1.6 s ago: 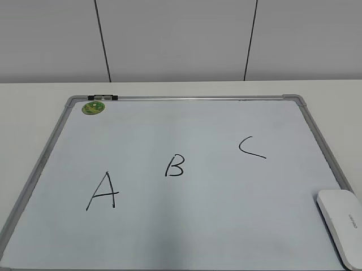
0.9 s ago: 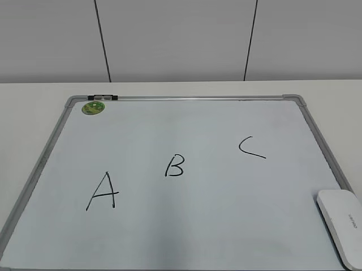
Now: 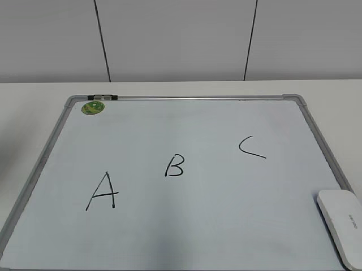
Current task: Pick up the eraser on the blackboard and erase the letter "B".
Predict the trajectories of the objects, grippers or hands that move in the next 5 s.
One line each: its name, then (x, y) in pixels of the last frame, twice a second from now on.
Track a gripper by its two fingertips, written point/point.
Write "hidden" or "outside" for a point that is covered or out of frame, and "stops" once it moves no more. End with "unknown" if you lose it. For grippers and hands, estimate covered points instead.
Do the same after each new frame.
robot's left gripper: outside (8, 115)/(29, 116) (32, 139)/(50, 140) (38, 150)/(55, 151) (41, 154)/(58, 155) (44, 156)/(60, 157) (53, 157)/(58, 157) (56, 158)/(58, 158) stops

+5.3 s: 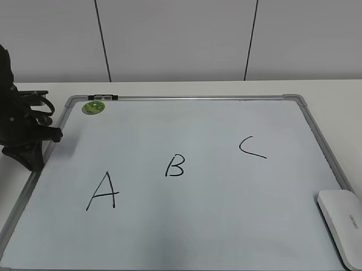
white board eraser: (346, 229) (346, 229) (346, 229) (346, 229) (346, 229) (346, 229) (346, 229) (346, 228) (332, 200) (294, 174) (225, 158)
robot's right gripper: outside outside outside (356, 206)/outside (339, 215)/outside (328, 223)/outside (326, 225)/(361, 224) (327, 227)/(359, 226) (322, 220)/(355, 222) (270, 168)/(298, 168) (208, 155)/(232, 150)

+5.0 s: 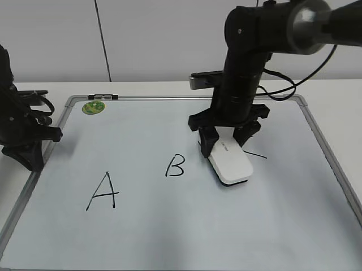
white board eraser: (225, 158) (208, 153) (188, 163) (169, 167) (186, 129) (243, 115) (302, 130) (323, 152) (324, 161) (320, 160) (319, 160)
robot's right gripper: (208, 155)/(232, 150) (186, 152)/(209, 147) (167, 164)/(190, 156) (136, 182)/(161, 172) (131, 140)/(158, 131) (230, 102)/(257, 98) (288, 135)/(317, 132) (307, 156)/(336, 155) (303, 161)/(330, 160) (301, 159)/(328, 157) (297, 159)/(324, 158)

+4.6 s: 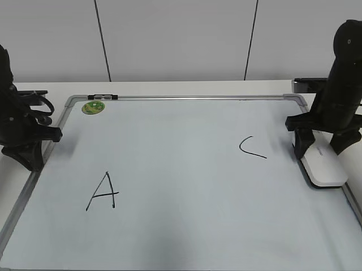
robot's left gripper: (57, 158)/(58, 158) (57, 158)/(58, 158) (53, 151)/(63, 151) (24, 109)/(52, 111) outside/(15, 80) outside outside outside outside outside outside
robot's right gripper: (300, 157)/(327, 156) (297, 159)/(324, 158) (294, 161)/(328, 160) (302, 141)/(337, 141) (317, 115)/(353, 115) (324, 138)/outside outside outside outside outside outside

